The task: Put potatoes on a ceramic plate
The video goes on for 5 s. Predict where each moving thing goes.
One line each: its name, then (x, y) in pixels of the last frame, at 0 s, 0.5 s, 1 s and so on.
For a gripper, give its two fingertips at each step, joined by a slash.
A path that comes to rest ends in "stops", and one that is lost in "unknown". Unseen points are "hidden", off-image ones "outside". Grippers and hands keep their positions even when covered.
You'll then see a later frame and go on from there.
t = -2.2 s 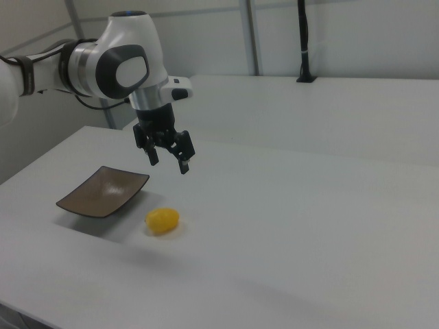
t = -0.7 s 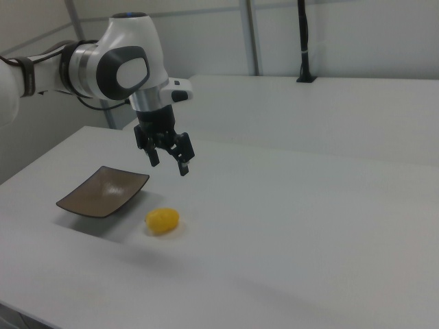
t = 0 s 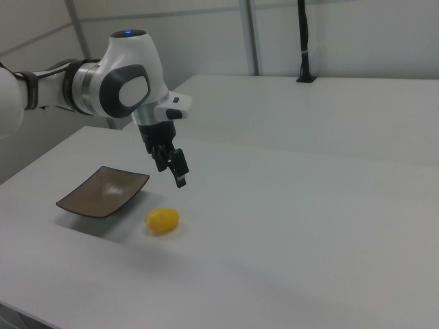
yellow potato: (163, 220) (163, 220) (163, 220) (163, 220) (163, 220) (163, 220) (163, 220) (163, 220) (162, 221) (168, 210) (174, 193)
gripper: (182, 185)/(164, 171) (179, 192)/(168, 173) (170, 201)/(167, 179) (173, 217)/(169, 197) (177, 219)/(172, 198) (176, 223)/(171, 203) (171, 229)/(166, 210) (169, 231)/(163, 212) (169, 230)/(165, 216) (172, 226)/(168, 212) (185, 200)/(182, 185)

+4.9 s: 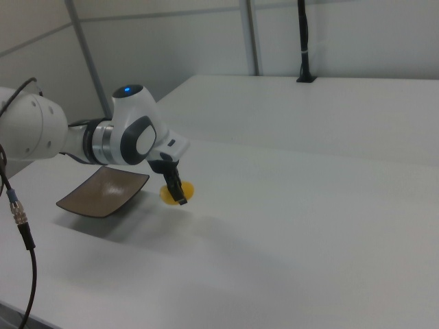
yellow potato: (177, 193) (159, 188) (142, 183) (124, 178) (112, 191) (102, 201) stops
gripper: (184, 204)/(180, 189) (167, 182)/(164, 166) (135, 176)/(132, 161) (129, 182)/(125, 165) (130, 184)/(125, 166) (136, 188)/(128, 170) (145, 197)/(129, 190) (153, 193)/(128, 191) (172, 176)/(146, 168) (172, 177)/(147, 168) (171, 183)/(145, 176)

